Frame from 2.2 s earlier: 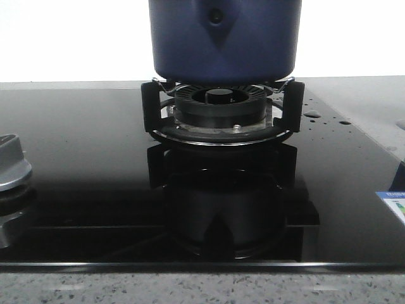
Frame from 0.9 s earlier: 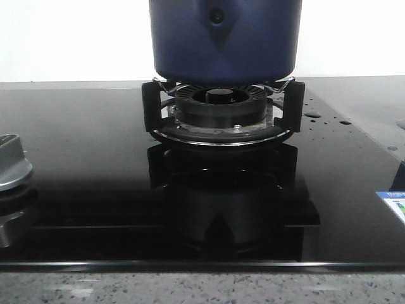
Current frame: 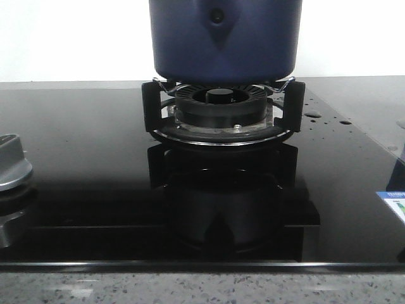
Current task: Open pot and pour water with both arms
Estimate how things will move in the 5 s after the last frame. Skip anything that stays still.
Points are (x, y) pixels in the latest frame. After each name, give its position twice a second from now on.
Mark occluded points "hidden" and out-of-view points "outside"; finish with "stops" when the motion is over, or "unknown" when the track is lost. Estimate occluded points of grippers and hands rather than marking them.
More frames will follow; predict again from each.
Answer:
blue cup: hidden hidden hidden (403, 92) (404, 84) (403, 31) hidden hidden hidden hidden hidden

